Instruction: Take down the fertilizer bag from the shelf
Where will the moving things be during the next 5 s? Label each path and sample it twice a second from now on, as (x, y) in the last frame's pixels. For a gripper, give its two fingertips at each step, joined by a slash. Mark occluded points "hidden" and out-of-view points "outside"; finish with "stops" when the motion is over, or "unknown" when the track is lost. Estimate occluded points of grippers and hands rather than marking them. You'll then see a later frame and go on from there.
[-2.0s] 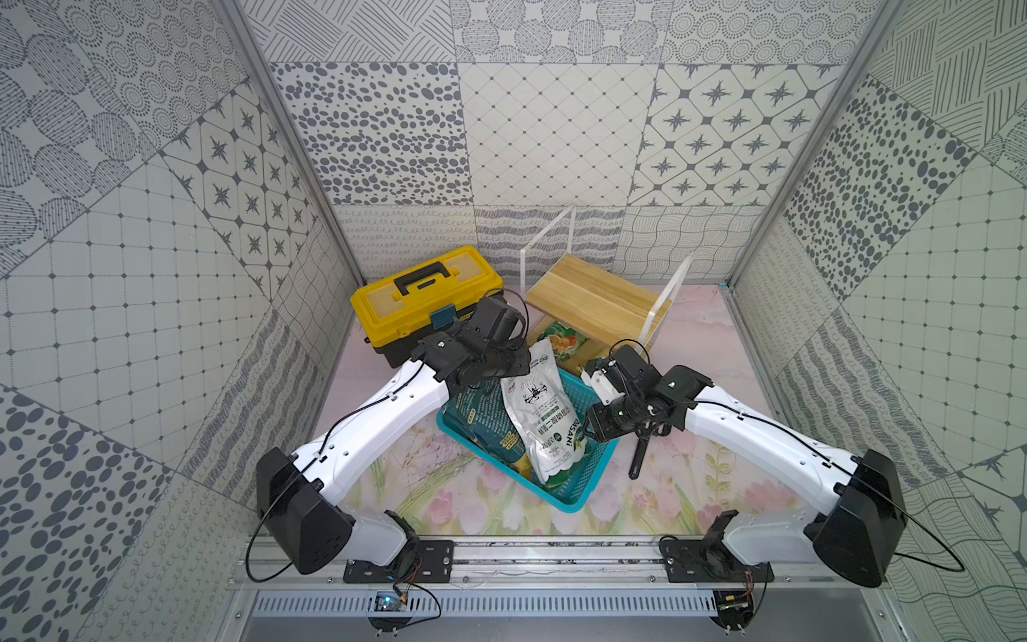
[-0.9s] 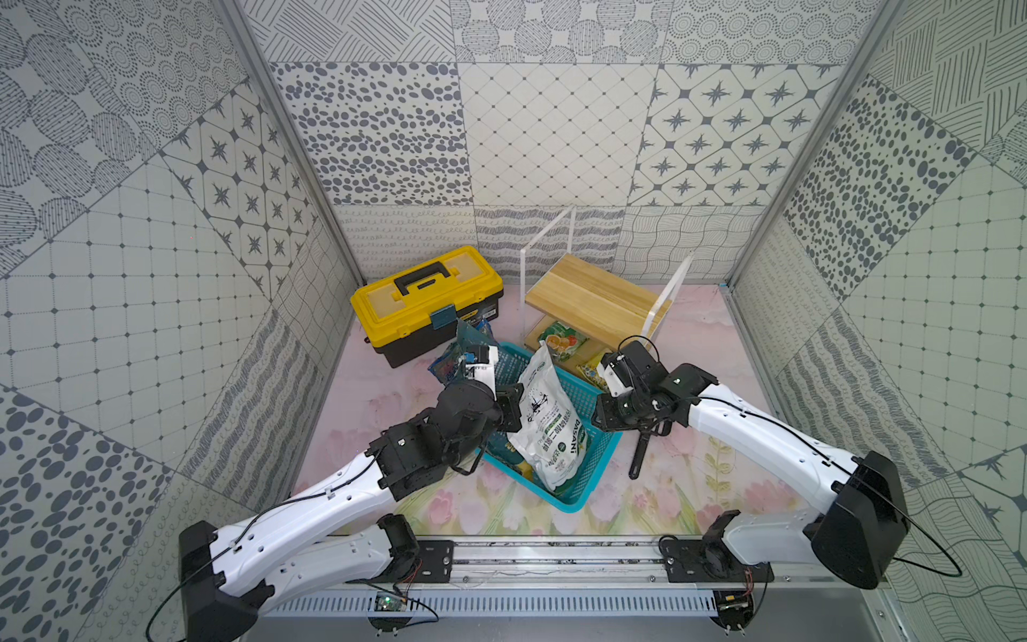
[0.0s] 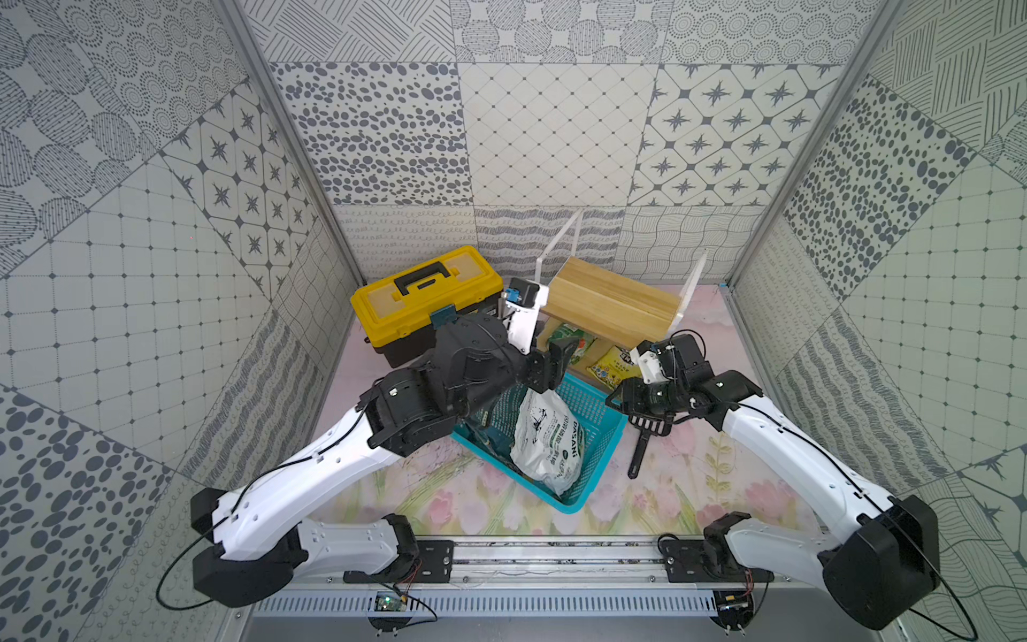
large white fertilizer bag: (547, 430) (547, 440) (546, 435) (541, 429) (532, 421) (525, 421) (510, 421) (492, 421) stops
teal plastic basket: (533, 427) (533, 427) (533, 427) (533, 427) (533, 427) (528, 427) (516, 430) (500, 430) stops
dark teal bag: (480, 377) (486, 374) (489, 375) (489, 374) (485, 363) (477, 363) (455, 364) (434, 364) stops
robot's left gripper: (544, 325)/(577, 340) (600, 416)/(616, 428) (582, 458)/(596, 467) (576, 472)/(589, 478) (558, 463)/(588, 479) (553, 463)/(582, 474) (538, 459)/(567, 467) (520, 456)/(551, 464) (516, 431)/(537, 437) (526, 442)/(544, 449) (523, 444)/(554, 454)
robot's right gripper: (608, 401)/(624, 406) (610, 415)/(627, 420) (614, 426)/(632, 433) (600, 422)/(617, 431) (597, 421)/(612, 430) (597, 425)/(603, 428) (576, 416)/(582, 419) (556, 417)/(565, 420) (559, 407)/(572, 412) (567, 405)/(574, 408) (567, 406)/(574, 409)

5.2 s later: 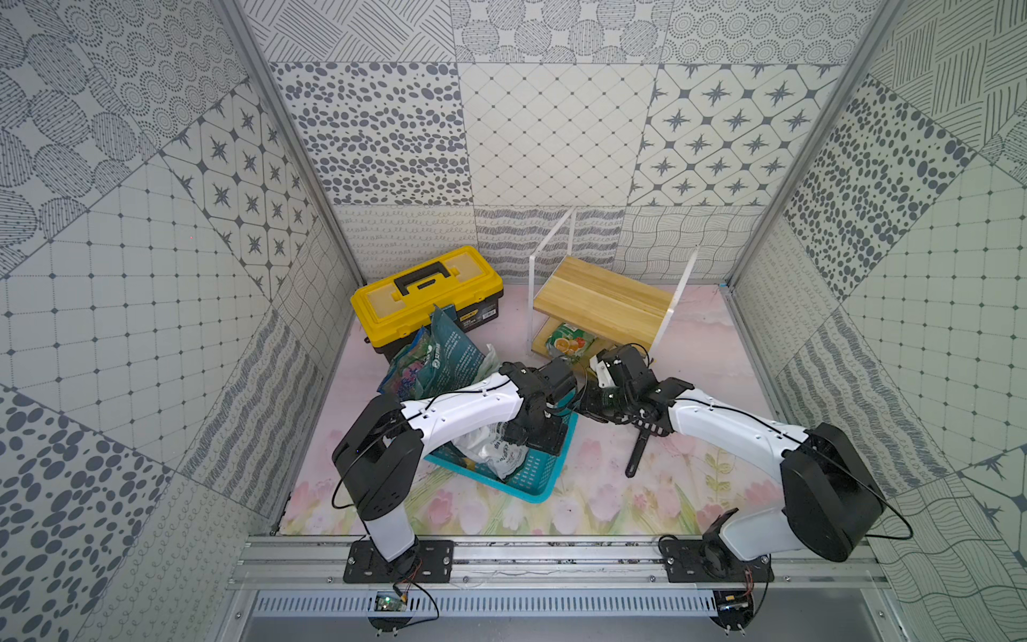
dark teal bag: (433, 364) (430, 364) (412, 371) stops
robot's left gripper: (522, 445)/(553, 455) (523, 422)/(556, 430) (525, 391)/(560, 396) (519, 377)/(556, 382) (515, 378)/(551, 384) (510, 383)/(547, 391) (505, 386)/(542, 395) stops
robot's right gripper: (568, 406)/(574, 409) (565, 404)/(569, 406) (545, 402)/(555, 406) (563, 381)/(583, 386) (561, 369)/(575, 378) (562, 358)/(574, 369) (574, 359)/(575, 359) (570, 366)/(571, 366) (571, 373)/(585, 385) (573, 362)/(589, 379) (579, 360)/(580, 361)

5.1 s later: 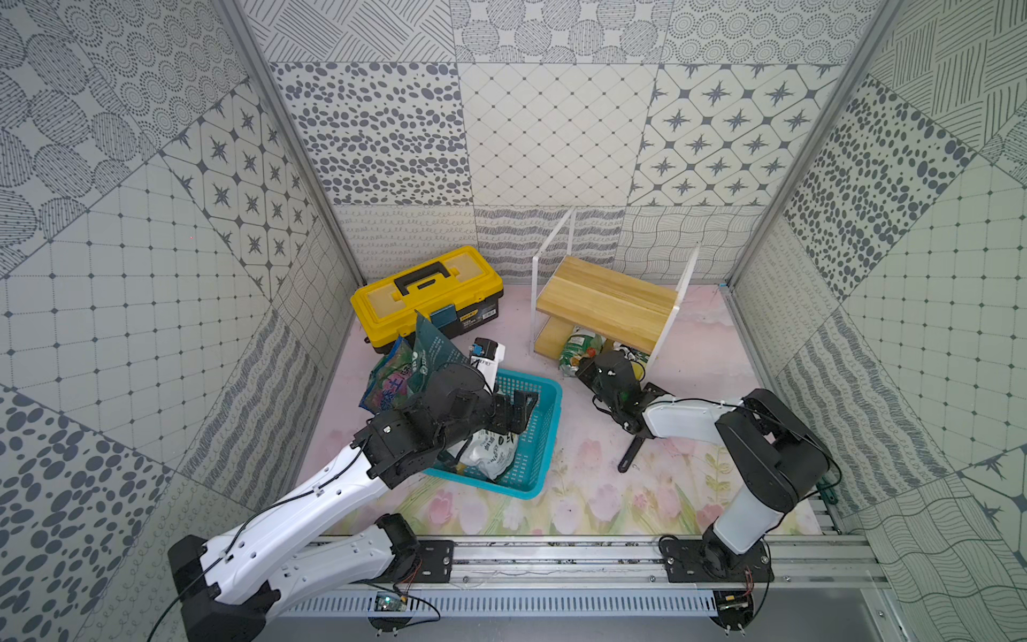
green and white fertilizer bag: (581, 350) (581, 358) (575, 361) (566, 357) (570, 363) (582, 374) (586, 382) (573, 385) (567, 380) (552, 369) (532, 372)
robot's left gripper: (498, 386)/(536, 396) (498, 381)/(538, 390) (507, 381)/(547, 390) (507, 382)/(546, 390) (504, 381)/(543, 389) (508, 377)/(547, 383) (513, 368)/(552, 366) (524, 365)/(559, 358) (534, 357)/(560, 348) (537, 337)/(539, 337) (513, 347)/(515, 347)
robot's right gripper: (583, 359)/(585, 361) (587, 376)/(588, 378) (582, 382)/(584, 383) (568, 380)/(570, 381) (573, 390)/(575, 390) (585, 397)/(587, 397) (596, 403)/(598, 403) (583, 408)/(585, 408) (580, 407)/(582, 406) (563, 395)/(565, 394) (531, 401)/(534, 399)

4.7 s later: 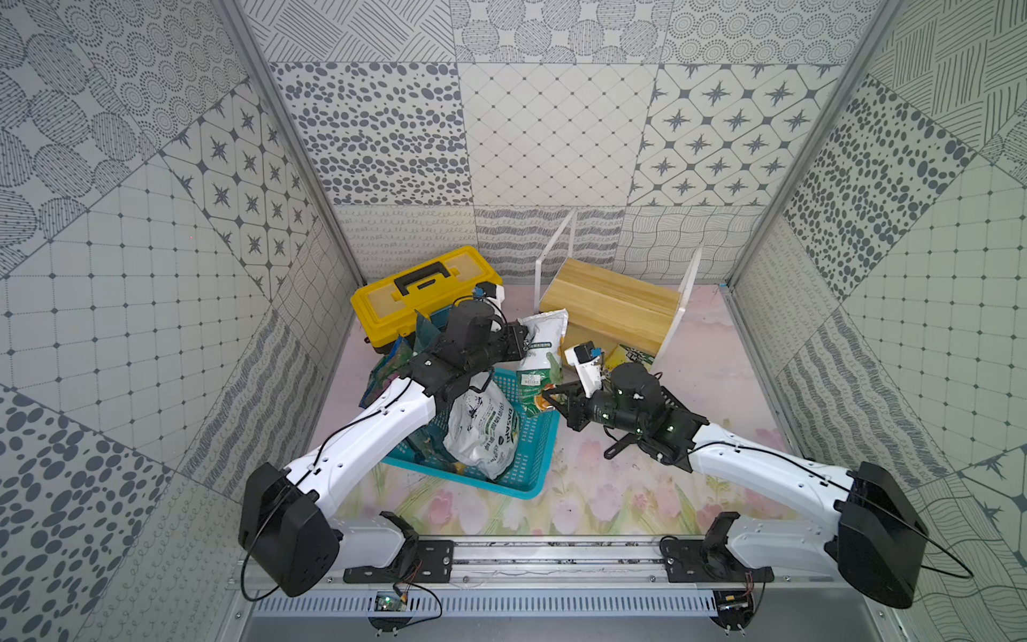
green and white fertilizer bag: (541, 363) (526, 379) (530, 387) (528, 389) stops
robot's left gripper: (527, 332)/(529, 332) (513, 354)/(514, 354) (517, 356)/(519, 356) (518, 356)/(520, 356) (515, 354)/(517, 354) (489, 359)/(524, 357) (457, 324)/(498, 317) (437, 328)/(477, 319) (437, 343)/(477, 332) (440, 353)/(478, 341) (441, 356)/(478, 343)
robot's right gripper: (543, 393)/(545, 392) (532, 407)/(538, 403) (540, 390)/(551, 384) (531, 412)/(539, 407) (529, 410)/(537, 405) (532, 405)/(545, 398) (515, 431)/(528, 423) (522, 426)/(536, 420) (574, 384)/(592, 376) (605, 399)/(622, 385) (613, 395)/(629, 380)

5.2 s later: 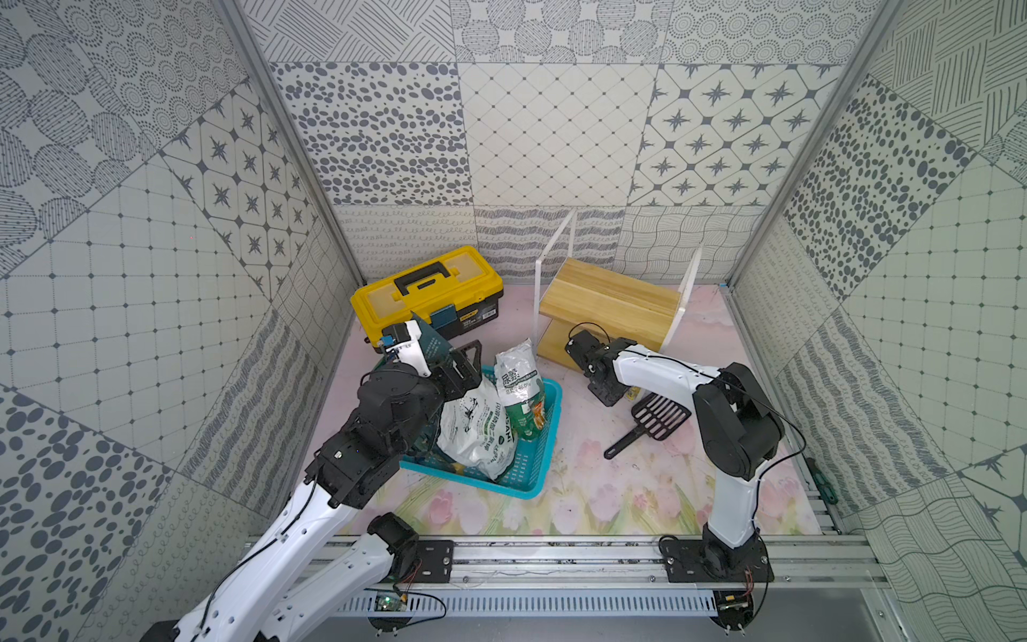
small yellow fertilizer bag: (629, 371) hidden (616, 369) hidden hidden (574, 395) (548, 414) (538, 430) (528, 446) stops
robot's left gripper: (441, 356)/(478, 343) (442, 357)/(478, 343) (442, 357)/(478, 343) (436, 359)/(473, 345) (429, 351)/(468, 338) (411, 331)/(455, 318) (374, 341)/(412, 316) (377, 351)/(413, 325) (369, 354)/(407, 328) (319, 383)/(356, 347) (349, 405)/(384, 377)
robot's right gripper: (614, 392)/(627, 378) (612, 387)/(615, 382) (600, 396)/(613, 379) (605, 386)/(609, 380) (611, 379)/(612, 378) (583, 388)/(584, 387) (541, 404)/(541, 404) (516, 432)/(516, 432) (527, 440)/(540, 440) (593, 377)/(613, 377) (670, 389)/(695, 393)

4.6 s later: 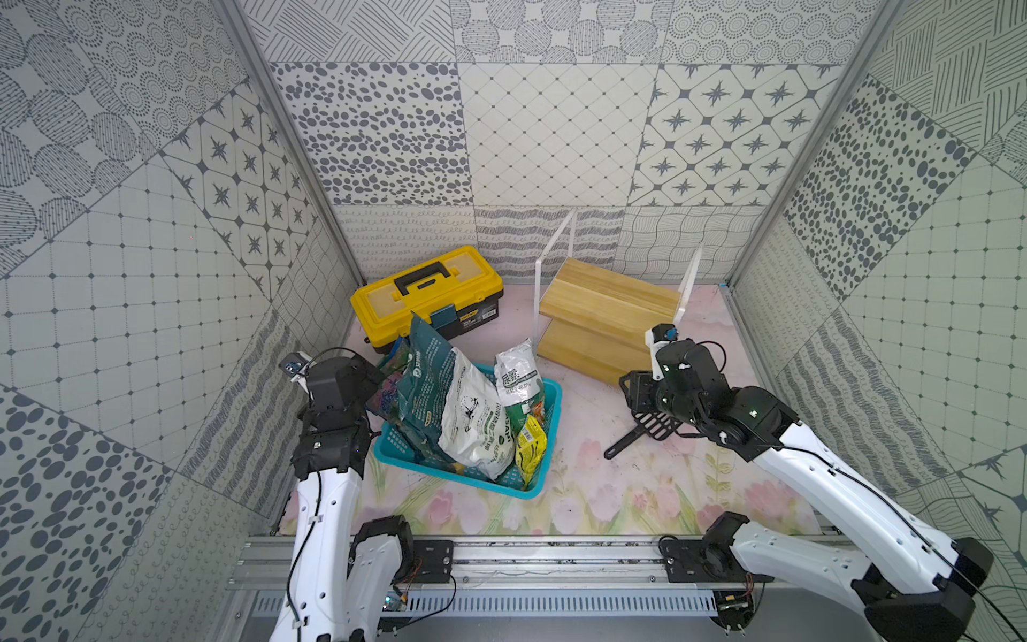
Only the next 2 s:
robot's left gripper: (321, 397)/(357, 362) (355, 401)/(390, 376) (382, 377)/(418, 363) (398, 353)/(436, 347) (410, 343)/(448, 339)
robot's right gripper: (622, 380)/(642, 380) (677, 386)/(703, 390) (684, 378)/(711, 383) (661, 362)/(686, 363) (651, 364)/(687, 363)

